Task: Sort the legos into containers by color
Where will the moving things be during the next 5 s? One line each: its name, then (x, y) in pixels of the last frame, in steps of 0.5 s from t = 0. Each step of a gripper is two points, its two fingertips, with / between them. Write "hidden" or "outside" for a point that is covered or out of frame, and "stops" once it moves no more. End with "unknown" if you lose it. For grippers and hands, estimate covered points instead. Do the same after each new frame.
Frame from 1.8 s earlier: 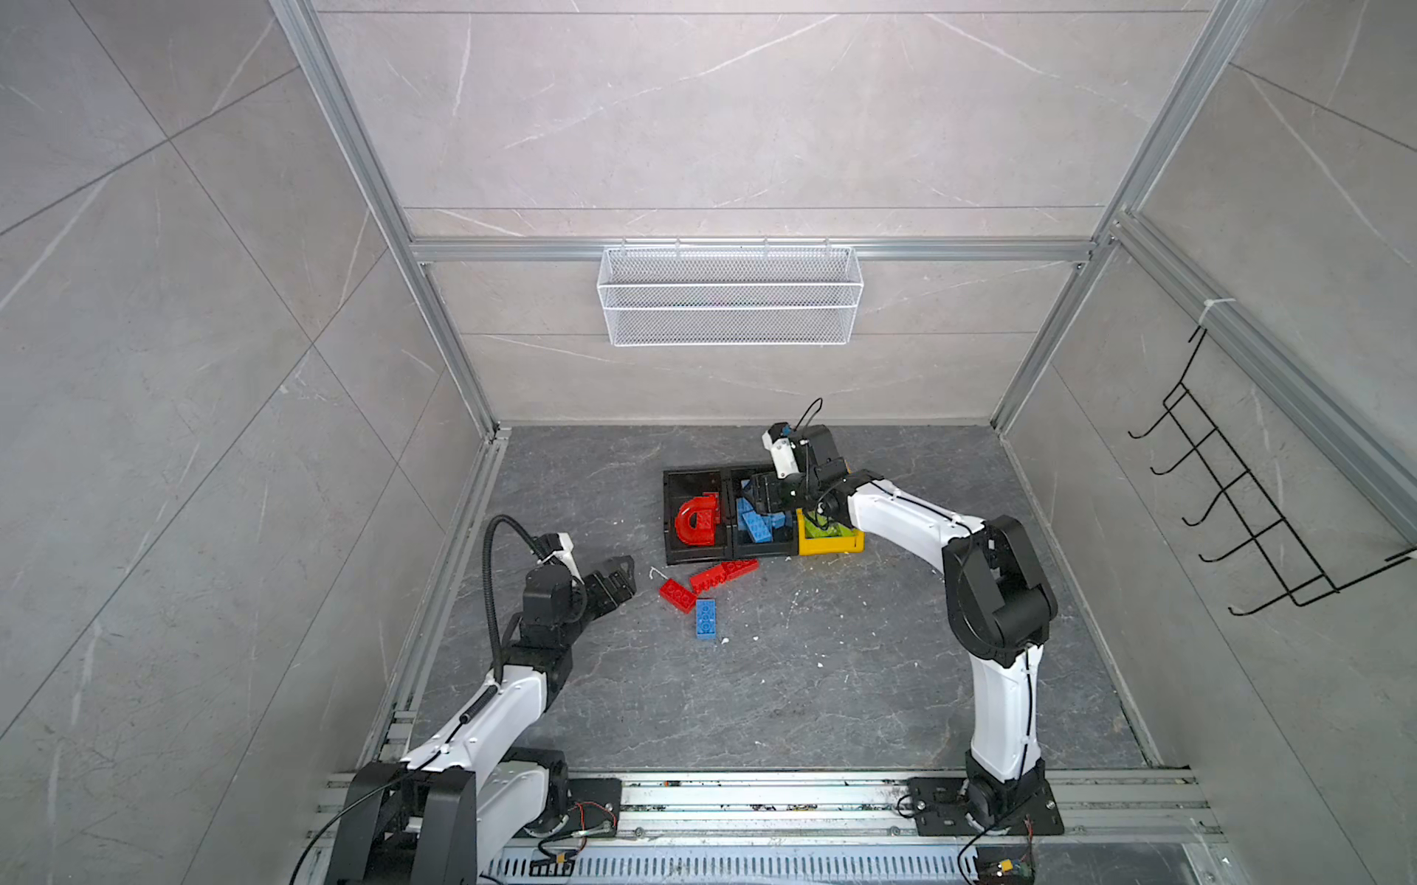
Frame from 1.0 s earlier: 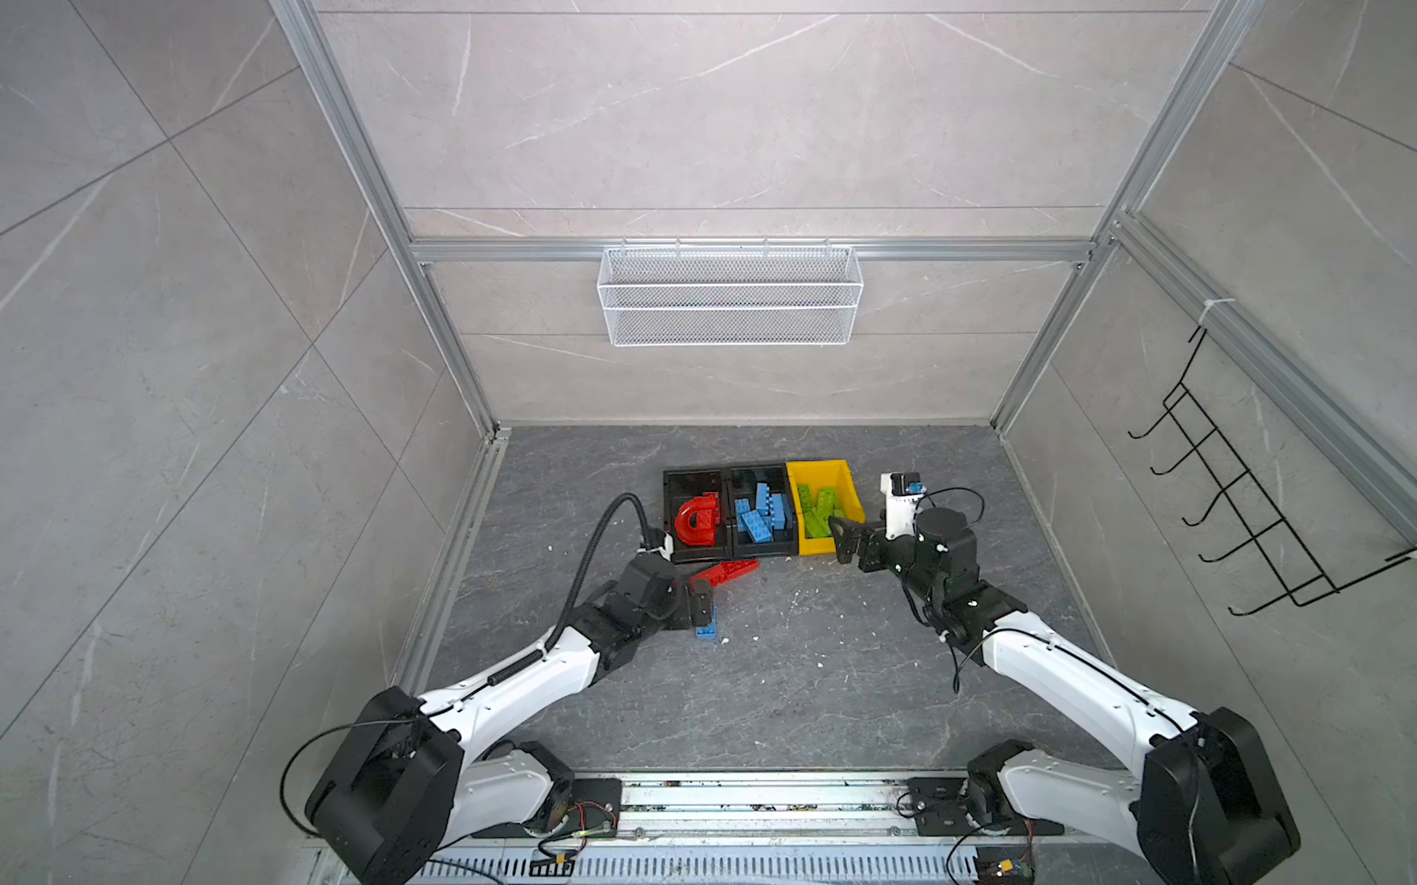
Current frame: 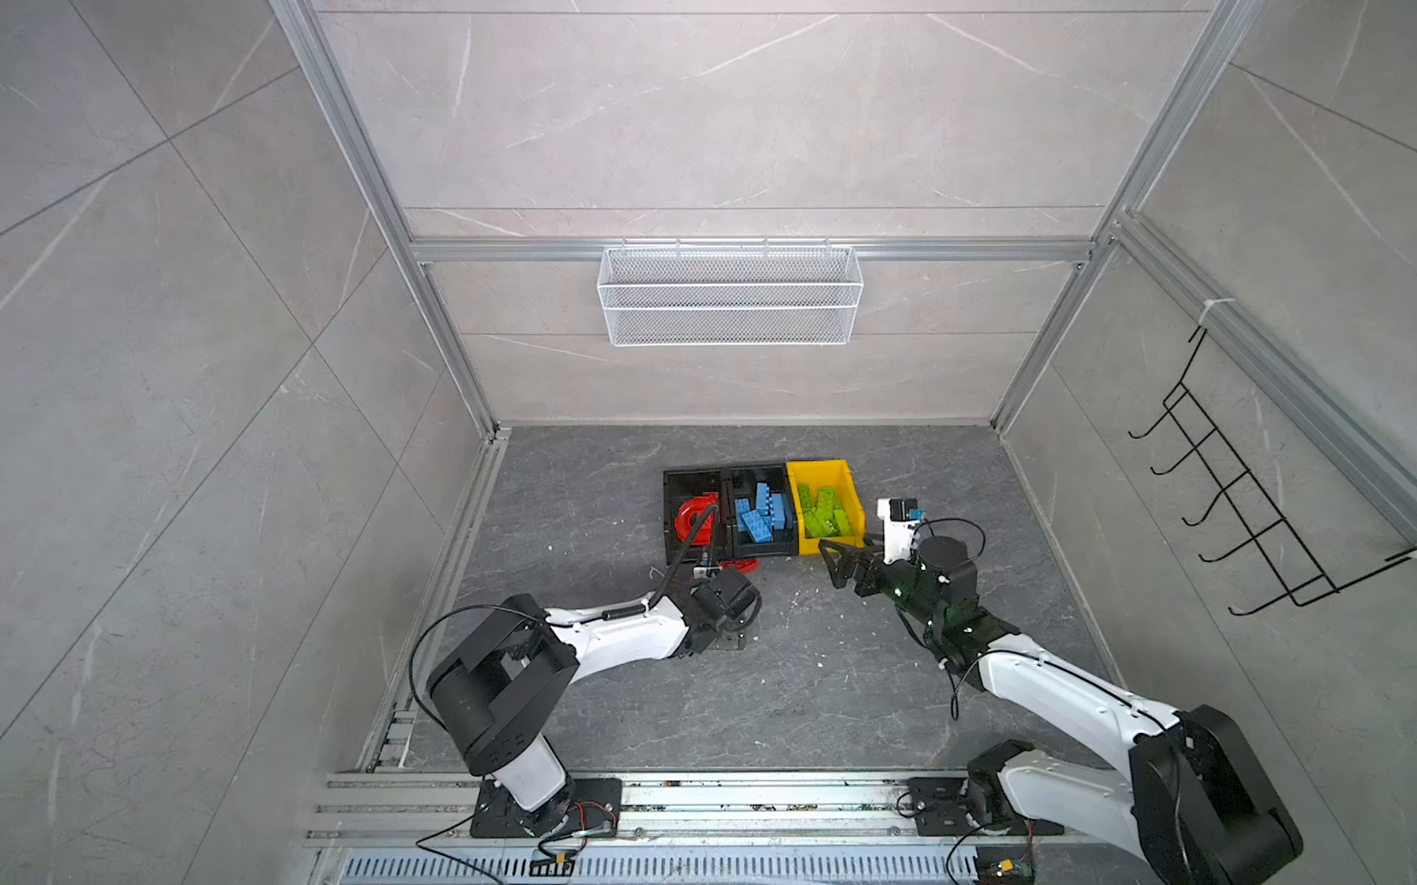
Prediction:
robot's left gripper: (688, 627)/(733, 627) (689, 625)/(725, 627) (702, 622)/(720, 624) (707, 607)/(726, 609) (756, 505)/(774, 508) (761, 506)/(777, 510) (738, 499)/(776, 508) (673, 562)/(718, 562) (654, 585)/(693, 581) (653, 596)/(689, 591) (623, 614)/(660, 607)

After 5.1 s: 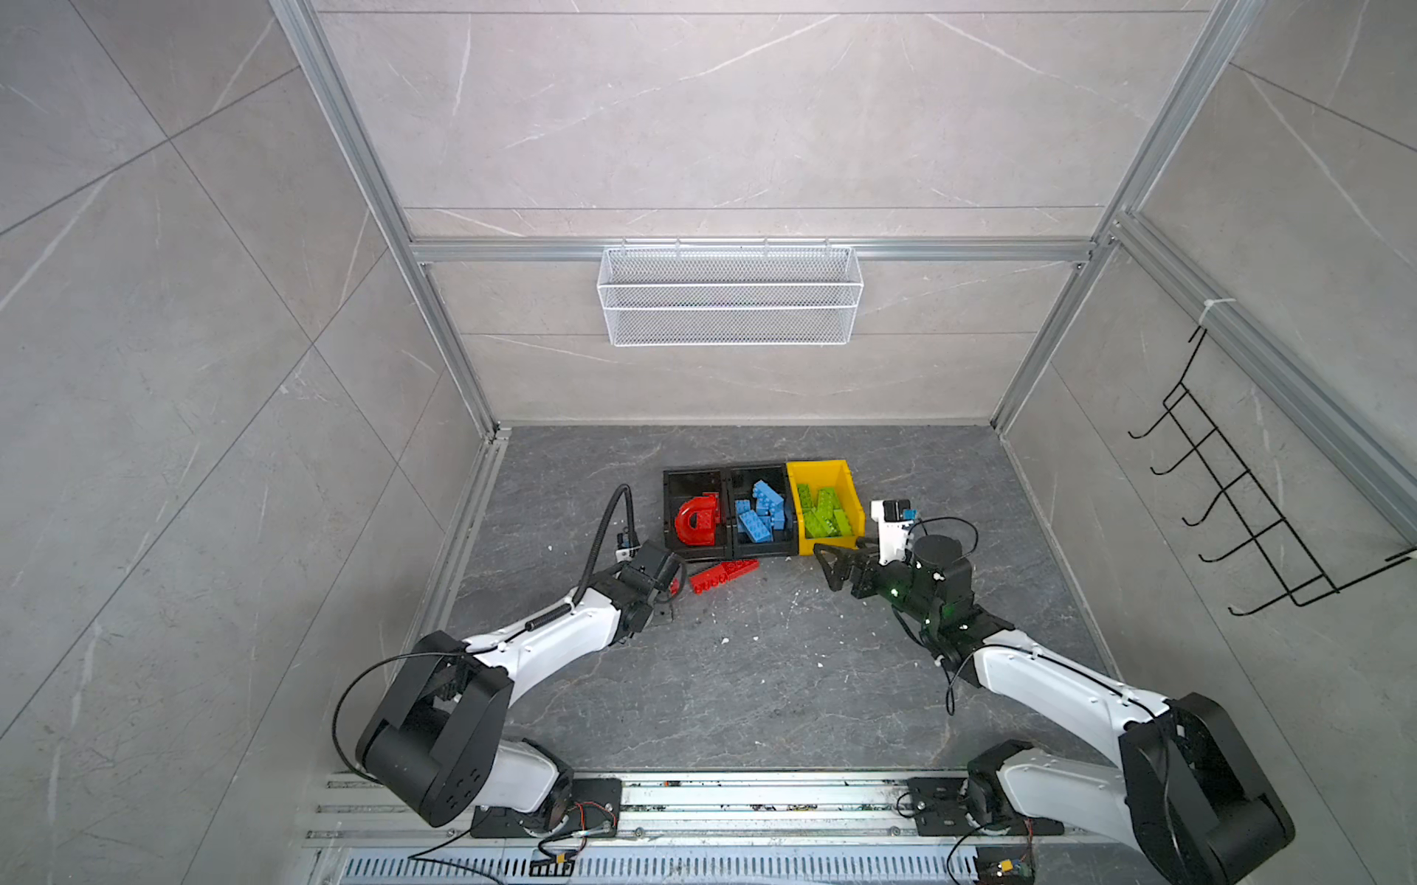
red lego brick: (666, 586) hidden hidden (658, 589) hidden hidden (666, 597) (666, 593) hidden (697, 522) (697, 522)
robot's left gripper: (621, 609)/(659, 602) (633, 577)/(677, 581) (641, 572)/(688, 587) (654, 576)/(699, 589) (658, 592)/(703, 602) (652, 595)/(688, 603) (661, 592)/(678, 596) (661, 587)/(679, 589) (692, 521)/(709, 525) (680, 509)/(710, 516) (672, 521)/(714, 532)

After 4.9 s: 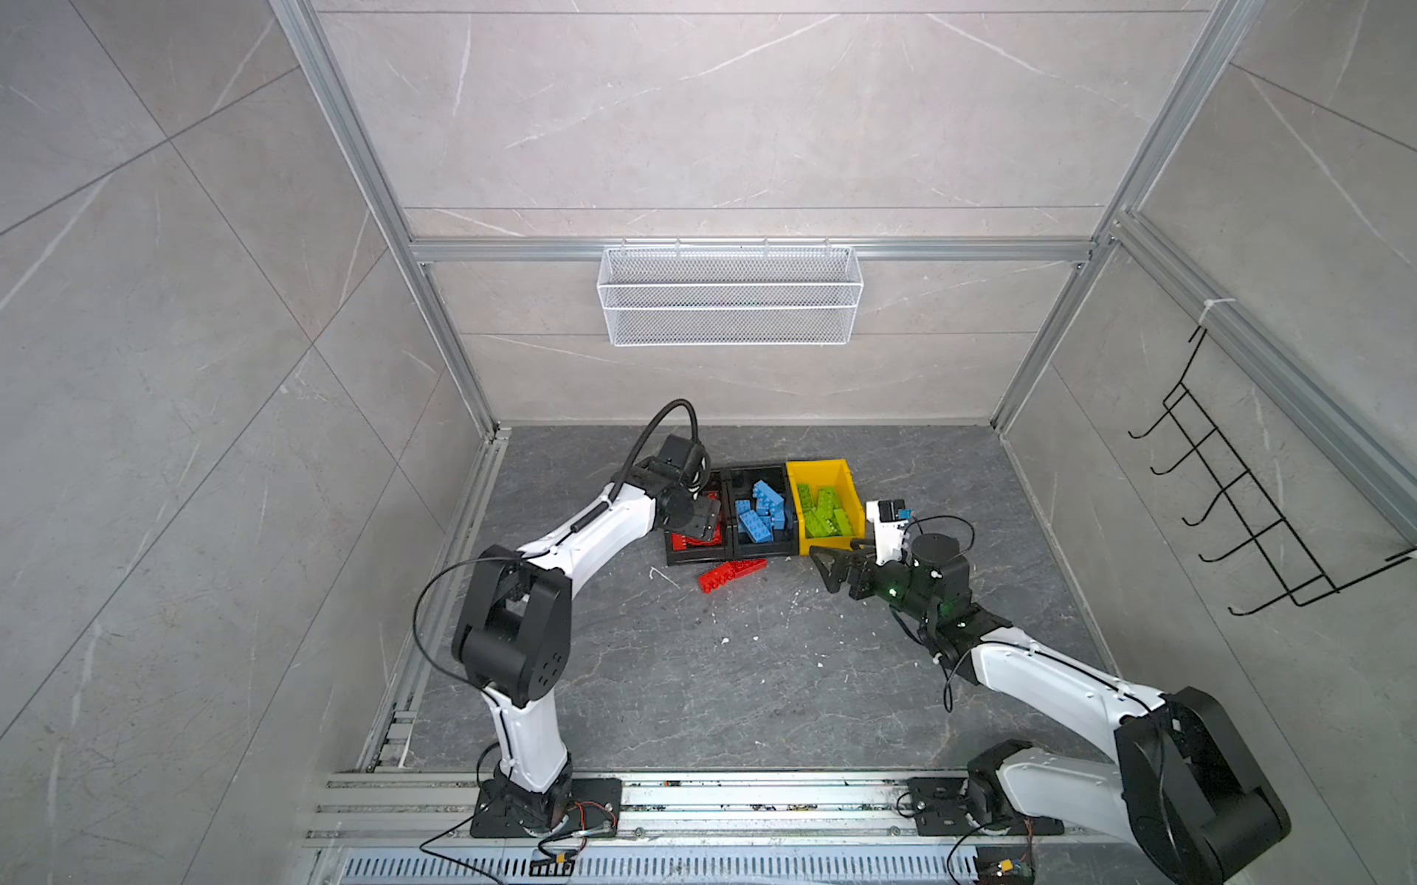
red lego brick: (717, 577) (717, 577) hidden (717, 577) (719, 583) (717, 586) hidden hidden hidden hidden (686, 531)
robot's left gripper: (672, 515)/(713, 526) (672, 574)/(713, 590) (680, 579)/(720, 595) (695, 563)/(732, 582) (716, 567)/(739, 580) (710, 571)/(735, 586) (702, 581)/(720, 591) (700, 584)/(712, 591) (696, 533)/(709, 538) (687, 492)/(721, 503) (674, 509)/(720, 523)

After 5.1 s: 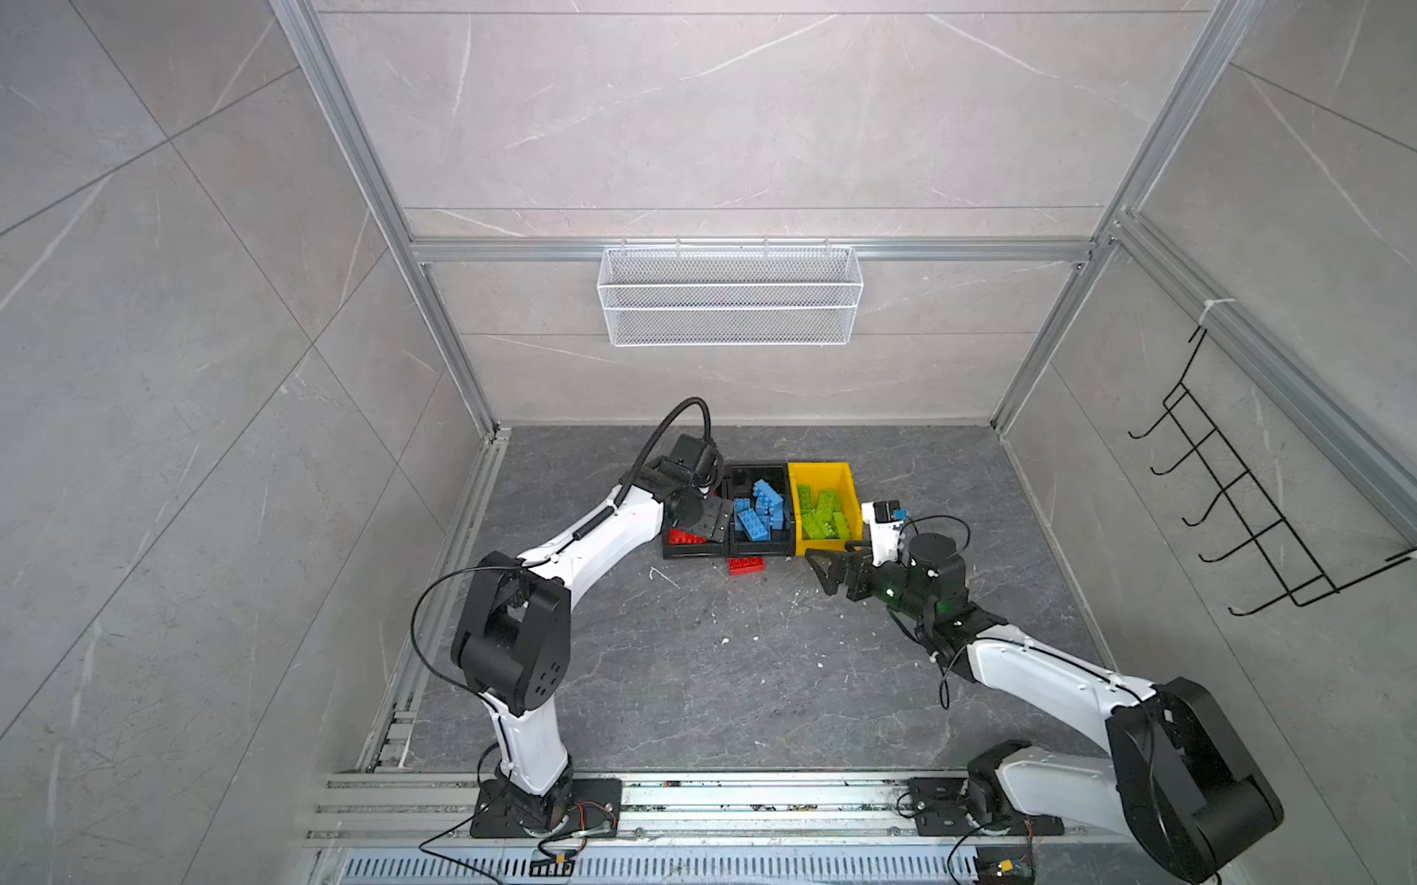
red lego brick: (746, 564) hidden hidden hidden hidden hidden hidden hidden (704, 516) stops
robot's left gripper: (675, 510)/(723, 523) (702, 557)/(756, 567) (720, 572)/(771, 579) (726, 563)/(773, 570) (730, 561)/(766, 565) (722, 570)/(757, 574) (703, 563)/(739, 570) (674, 488)/(709, 494) (681, 475)/(730, 487) (633, 493)/(688, 502) (504, 582)/(563, 566)
robot's right gripper: (807, 553)/(845, 545) (807, 553)/(845, 545) (807, 553)/(845, 545) (807, 553)/(845, 545) (807, 553)/(845, 545) (806, 553)/(844, 545) (806, 553)/(844, 545) (806, 553)/(844, 545) (806, 553)/(843, 545) (806, 553)/(844, 545) (867, 528)/(922, 531)

